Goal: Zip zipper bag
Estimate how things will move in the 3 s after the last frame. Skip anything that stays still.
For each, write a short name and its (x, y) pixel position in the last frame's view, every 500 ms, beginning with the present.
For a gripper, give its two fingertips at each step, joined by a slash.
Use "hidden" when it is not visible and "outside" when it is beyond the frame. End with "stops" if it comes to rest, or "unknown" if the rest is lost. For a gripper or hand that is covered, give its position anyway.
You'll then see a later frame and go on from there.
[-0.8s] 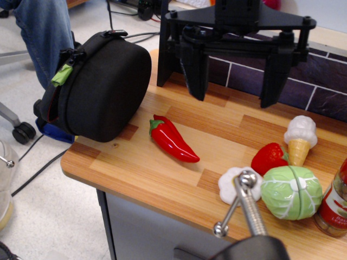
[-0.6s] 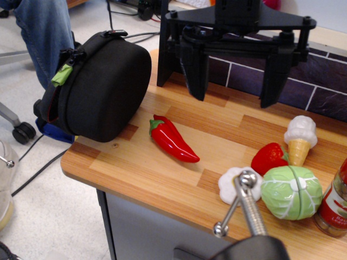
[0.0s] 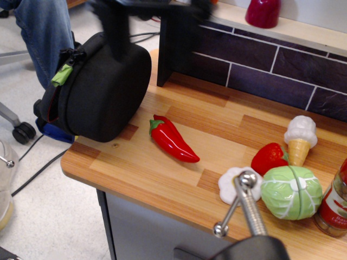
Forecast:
green zipper pull tab: (62, 75) (62, 75) (62, 75) (62, 75) (61, 76) (54, 83) (36, 110)
black robot gripper: (119, 58)/(181, 66) (39, 23)/(84, 34) (41, 46)/(80, 61) (42, 68)/(76, 89) (53, 80)/(67, 89) (48, 86)/(59, 93) (29, 114)/(41, 121)

